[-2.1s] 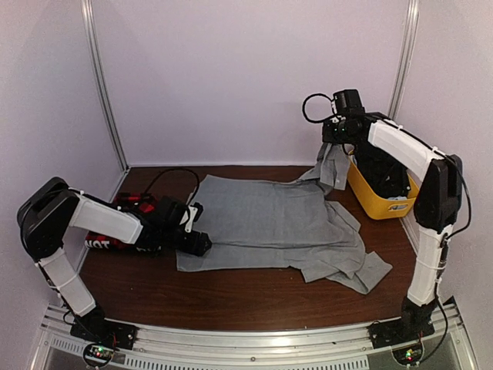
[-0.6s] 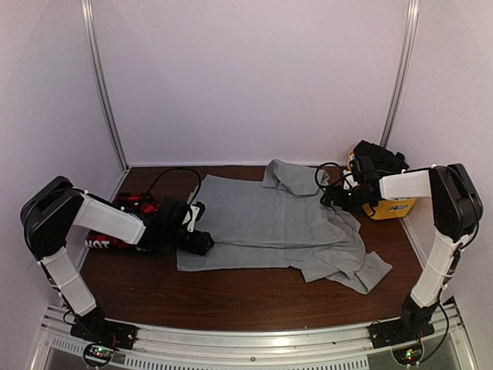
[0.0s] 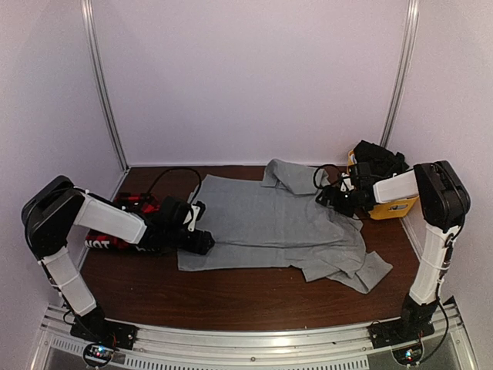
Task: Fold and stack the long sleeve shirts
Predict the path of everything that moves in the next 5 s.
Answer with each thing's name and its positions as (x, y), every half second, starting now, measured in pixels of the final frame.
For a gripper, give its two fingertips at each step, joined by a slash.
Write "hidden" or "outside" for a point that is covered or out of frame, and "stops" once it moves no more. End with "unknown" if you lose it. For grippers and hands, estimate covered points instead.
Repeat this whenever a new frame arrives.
grey long sleeve shirt: (279, 227) (276, 228) (275, 228) (275, 228) (274, 229) (272, 231) (268, 236) stops
robot's left gripper: (195, 238)/(214, 244) (190, 243)/(209, 247) (189, 245)/(208, 249) (198, 232)/(216, 237) (200, 254)/(217, 261) (198, 265)/(215, 273) (189, 272)/(207, 279) (193, 262)/(212, 269) (211, 261)/(228, 267) (230, 259)/(244, 263) (231, 262)/(245, 266)
robot's right gripper: (318, 199)/(336, 208) (330, 201)/(351, 209) (333, 188)/(354, 196) (323, 234)/(347, 238) (329, 267)/(355, 271) (327, 279)/(352, 284) (336, 288)/(360, 294) (331, 292)/(360, 292) (343, 291)/(368, 295) (352, 296)/(372, 303) (361, 299)/(364, 300)

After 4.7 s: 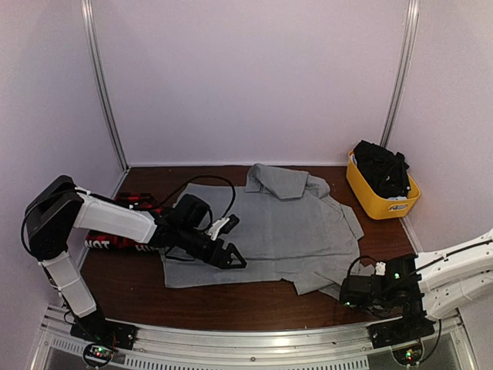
grey long sleeve shirt: (267, 237) (267, 238) (268, 239) (268, 236) (268, 230) (269, 225) (270, 221) (271, 220) stops
robot's left gripper: (232, 262)/(245, 266) (227, 262)/(242, 267) (221, 251)/(237, 258) (217, 245)/(234, 253) (215, 237)/(234, 245) (210, 241)/(226, 257) (225, 258)/(239, 280) (215, 261)/(225, 276) (196, 256)/(208, 270) (184, 248)/(192, 259) (171, 232)/(181, 242)
robot's right gripper: (357, 298)/(370, 303) (354, 289)/(355, 289) (339, 266)/(339, 266) (348, 225)/(349, 225) (361, 171)/(362, 171) (350, 154)/(351, 155) (354, 145)/(355, 145) (361, 144)/(362, 144) (368, 145)/(368, 145) (370, 145)/(370, 145) (360, 143)/(360, 143)

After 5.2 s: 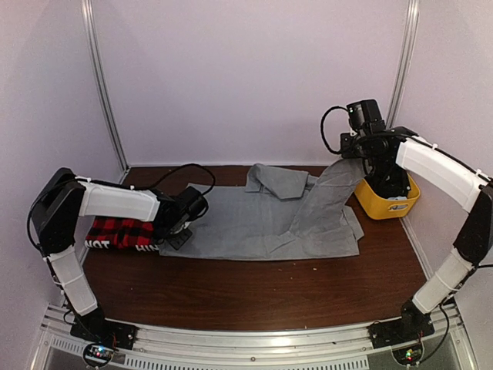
robot's left gripper: (165, 228)/(177, 240) (163, 215)/(183, 229) (177, 191)/(204, 201) (182, 197)/(208, 207) (184, 204)/(209, 214) (187, 209)/(212, 219) (188, 211)/(212, 221) (188, 213)/(213, 223) (192, 209)/(217, 218) (210, 197)/(232, 206) (221, 203)/(241, 211)
robot's right gripper: (354, 144)/(354, 144) (342, 143)/(343, 143) (305, 188)/(307, 188) (278, 228)/(309, 222) (304, 210)/(327, 211) (299, 220)/(318, 222) (303, 228)/(320, 229) (308, 227)/(309, 227) (304, 184)/(305, 184) (306, 186)/(307, 186) (315, 225)/(328, 224)

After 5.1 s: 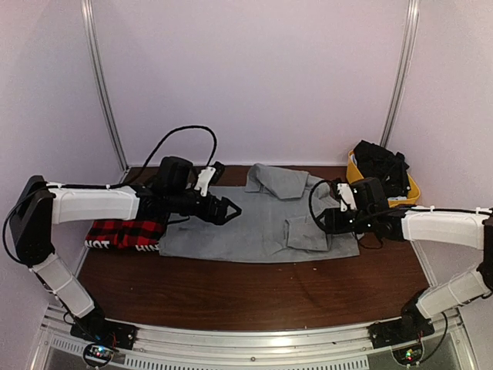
grey long sleeve shirt: (263, 220) (263, 220) (263, 220) (265, 217) (266, 214) (267, 210) (268, 207) (268, 208) (266, 214) (264, 219) (263, 221)
robot's left gripper: (221, 204)/(240, 212) (218, 208)/(238, 217) (218, 209)/(238, 218) (217, 210)/(237, 219) (213, 203)/(234, 212) (211, 201)/(232, 210) (211, 203)/(232, 213) (211, 203)/(233, 213) (216, 205)/(236, 211) (213, 212)/(232, 209) (198, 206)/(219, 202)
robot's right gripper: (317, 220)/(331, 219) (312, 216)/(328, 213) (310, 220)/(325, 217) (315, 225)/(319, 224) (313, 161)/(314, 161) (323, 121)/(323, 121) (323, 99)/(323, 99) (315, 133)/(315, 133) (293, 181)/(293, 181) (272, 214)/(272, 214) (265, 188)/(265, 188)

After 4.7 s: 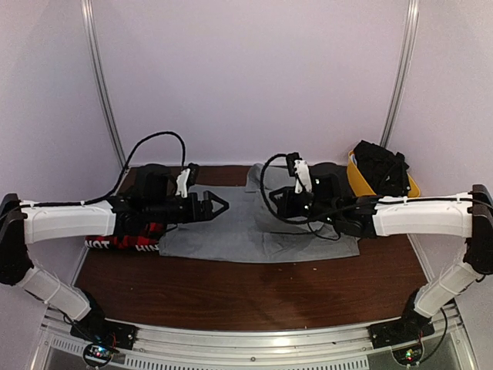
robot's left gripper: (208, 209)/(228, 206) (189, 207)/(212, 203) (186, 222)/(209, 218) (208, 249)/(224, 245) (215, 267)/(231, 264) (220, 264)/(234, 261) (225, 264)/(230, 263) (225, 261)/(225, 261) (215, 218)/(215, 218) (202, 224)/(202, 224) (194, 223)/(194, 223)
robot's right gripper: (270, 196)/(270, 196) (236, 219)/(240, 219) (231, 228)/(250, 227) (251, 232)/(269, 231) (248, 249)/(264, 248) (246, 258)/(260, 257) (247, 261)/(260, 260) (249, 262)/(262, 262) (270, 227)/(285, 227) (296, 219)/(313, 219) (300, 224)/(318, 222)

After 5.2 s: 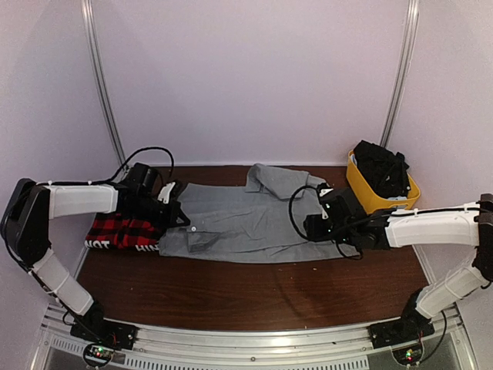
grey long sleeve shirt: (262, 220) (262, 220) (262, 220) (262, 220) (262, 221) (266, 231) (262, 252) stops
robot's left gripper: (189, 223)/(189, 223) (187, 223)/(187, 223) (180, 222)/(193, 220) (193, 224)/(207, 224) (198, 240)/(213, 242) (199, 251)/(215, 256) (193, 278)/(210, 283) (187, 263)/(211, 271) (190, 224)/(218, 230) (184, 229)/(211, 235) (178, 223)/(204, 228)
robot's right gripper: (305, 224)/(323, 222) (307, 232)/(325, 230) (307, 232)/(325, 230) (312, 225)/(329, 223) (319, 230)/(335, 229) (323, 249)/(339, 250) (332, 264)/(350, 264) (322, 241)/(343, 239) (265, 206)/(290, 199) (267, 211)/(281, 204) (308, 175)/(309, 175)

